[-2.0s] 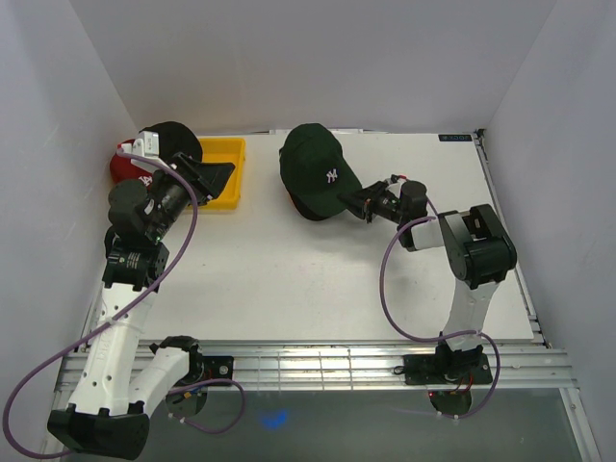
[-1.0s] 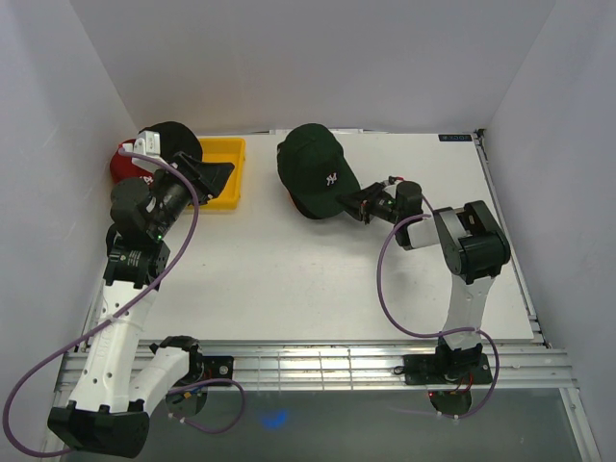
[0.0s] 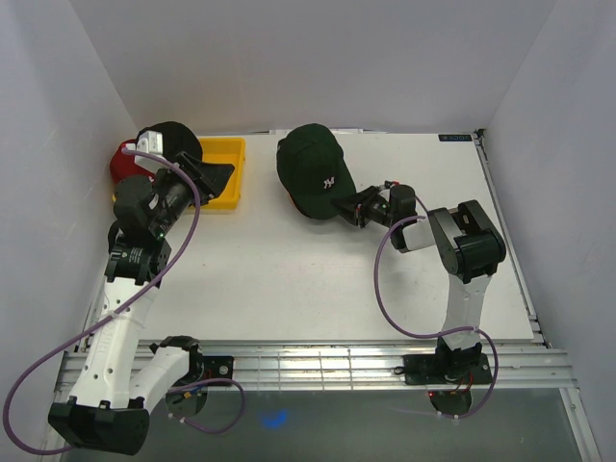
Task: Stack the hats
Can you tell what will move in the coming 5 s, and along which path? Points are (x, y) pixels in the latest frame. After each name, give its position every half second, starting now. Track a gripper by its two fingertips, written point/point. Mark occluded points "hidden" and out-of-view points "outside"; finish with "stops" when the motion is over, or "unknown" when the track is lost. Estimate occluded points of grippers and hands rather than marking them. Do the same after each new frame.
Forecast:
black NY cap: (174, 160) (174, 160) (174, 160) (174, 160) (174, 160) (174, 160) (174, 160) (174, 159) (176, 132) (189, 127) (203, 149)
robot's left gripper: (218, 170)/(232, 165) (216, 168)/(230, 163) (215, 168)/(230, 162) (198, 150)/(215, 140) (156, 150)/(175, 137) (169, 131)/(190, 123) (179, 146)/(198, 144) (183, 144)/(183, 144) (178, 122)/(178, 122) (180, 99)/(180, 99) (196, 129)/(196, 129)
robot's right gripper: (332, 204)/(333, 210) (330, 208)/(331, 217) (331, 219)/(335, 231) (351, 246)/(357, 261) (351, 240)/(359, 251) (352, 227)/(362, 234) (350, 226)/(360, 233) (349, 224)/(359, 231) (349, 224)/(359, 230) (348, 213)/(358, 220) (287, 203)/(300, 207)

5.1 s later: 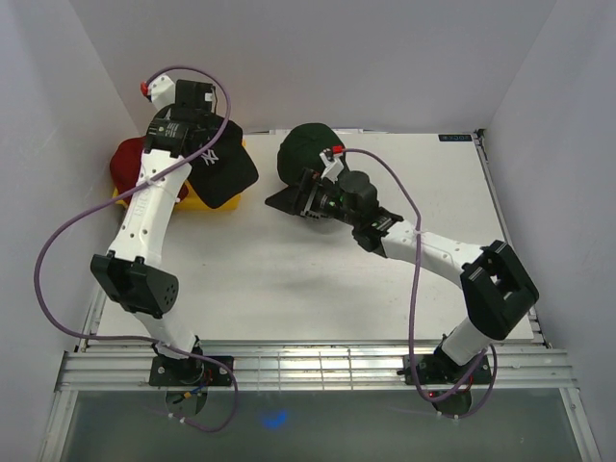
black NY cap: (207, 156) (209, 167) (209, 170) (216, 163) (264, 120) (299, 127) (308, 139) (306, 134) (310, 112) (309, 106) (308, 119)
robot's left gripper: (197, 138)/(197, 138) (198, 150)/(198, 150) (195, 153)/(195, 153) (195, 154)/(195, 154) (158, 110)/(180, 93) (162, 118)/(184, 102) (164, 122)/(186, 107) (166, 125)/(188, 110) (183, 155)/(206, 142) (204, 175)/(224, 164) (203, 170)/(223, 160)
robot's right gripper: (266, 200)/(280, 205) (232, 197)/(247, 205) (218, 192)/(231, 200) (226, 186)/(227, 187) (272, 137)/(272, 138) (316, 140)/(316, 142) (326, 155)/(325, 157) (322, 151)/(321, 153) (325, 126)/(324, 129) (327, 112)/(326, 114) (321, 128)/(320, 131)

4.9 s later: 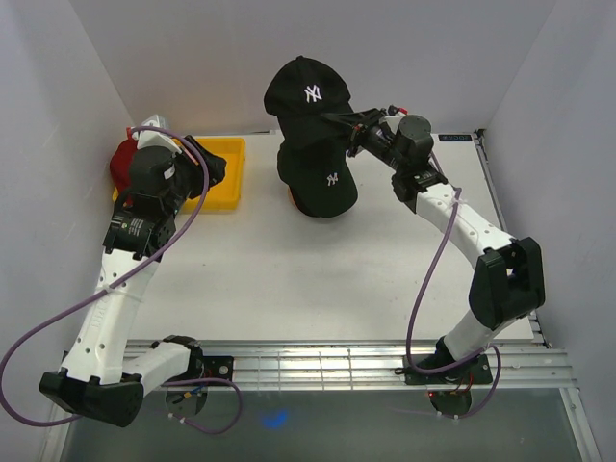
black NY cap: (309, 102) (309, 136) (313, 147) (315, 155) (314, 160) (314, 164) (315, 167) (317, 170) (319, 172) stops
robot's left gripper: (203, 170)/(223, 160) (202, 170)/(223, 160) (201, 171)/(222, 161) (198, 171)/(220, 161) (196, 171)/(218, 161) (194, 171)/(216, 161) (193, 170)/(215, 161) (193, 170)/(215, 161) (192, 171)/(214, 161) (189, 170)/(212, 161) (187, 171)/(210, 162)
robot's right gripper: (322, 116)/(321, 118) (318, 146)/(317, 148) (331, 160)/(330, 161) (331, 171)/(331, 173) (333, 173)/(331, 178) (336, 176)/(333, 186) (339, 191)/(337, 199) (343, 190)/(342, 192) (345, 198)/(344, 200) (344, 203)/(343, 205) (345, 205)/(344, 208)

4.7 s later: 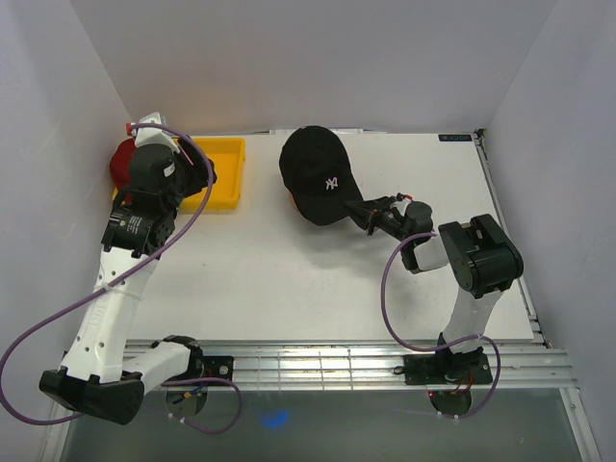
robot's left gripper: (188, 171)/(211, 162) (186, 171)/(210, 162) (184, 171)/(208, 162) (174, 165)/(200, 154) (126, 197)/(146, 179) (140, 229)/(155, 207) (148, 232)/(160, 208) (153, 228)/(162, 205) (151, 214)/(155, 202) (149, 203)/(149, 201) (141, 207)/(151, 187)
robot's right gripper: (343, 204)/(343, 206) (348, 207)/(347, 215) (350, 211)/(349, 224) (362, 196)/(363, 216) (365, 199)/(369, 217) (365, 216)/(371, 231) (364, 230)/(372, 242) (363, 234)/(372, 244) stops

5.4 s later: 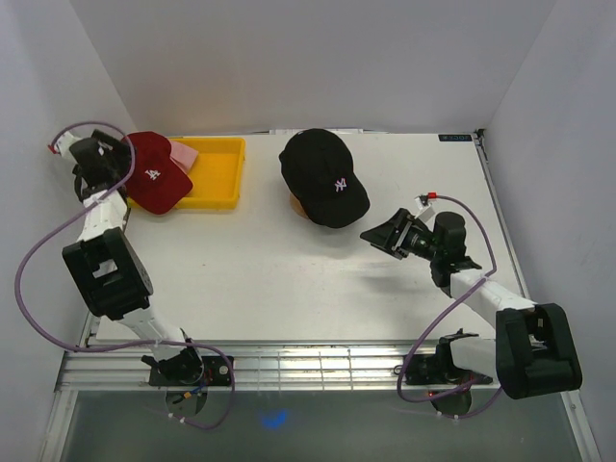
red LA cap: (150, 171) (152, 173) (154, 174) (146, 163) (141, 139) (185, 151) (217, 168) (229, 179) (226, 178) (231, 178) (236, 177)
robot's left gripper: (115, 167)/(128, 145) (118, 164)/(135, 146) (130, 160)/(133, 158) (125, 143)/(125, 143) (116, 117)/(116, 116) (164, 125)/(164, 125) (210, 146)/(210, 146) (219, 151)/(219, 151) (218, 150)/(218, 150) (220, 148)/(220, 148) (228, 150)/(228, 149)
robot's right gripper: (361, 234)/(370, 241) (351, 234)/(361, 241) (347, 234)/(355, 241) (345, 235)/(355, 241) (338, 223)/(348, 227) (294, 222)/(303, 225) (270, 216)/(283, 216) (247, 215)/(262, 215) (243, 215)/(257, 215) (246, 219)/(259, 220) (245, 210)/(258, 212)

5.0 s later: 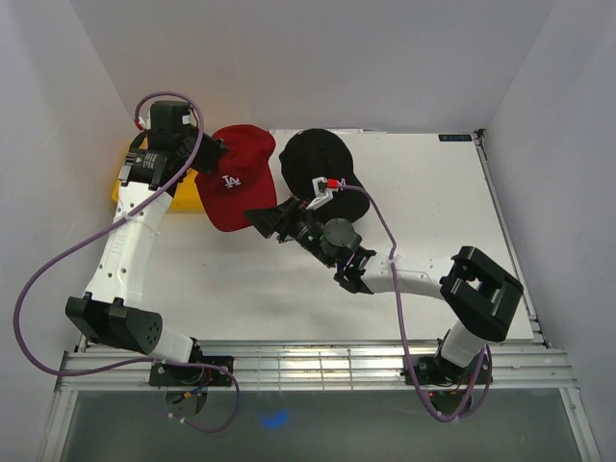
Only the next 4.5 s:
red LA cap: (236, 177) (240, 178) (245, 180) (245, 182) (264, 163) (288, 142) (309, 131) (314, 137) (318, 154) (323, 169)
robot's left gripper: (228, 150)/(228, 149) (237, 156)/(237, 155) (238, 156)/(238, 156) (239, 160)/(239, 160) (240, 158)/(241, 156) (209, 120)/(221, 87) (209, 143)/(225, 114) (210, 149)/(226, 120) stops
robot's right gripper: (245, 210)/(258, 212) (246, 208)/(259, 210) (259, 203)/(270, 207) (259, 203)/(269, 208) (275, 189)/(275, 189) (307, 159)/(307, 160) (330, 140)/(330, 140) (343, 149)/(343, 150) (348, 173)/(348, 174) (357, 187)/(357, 187)

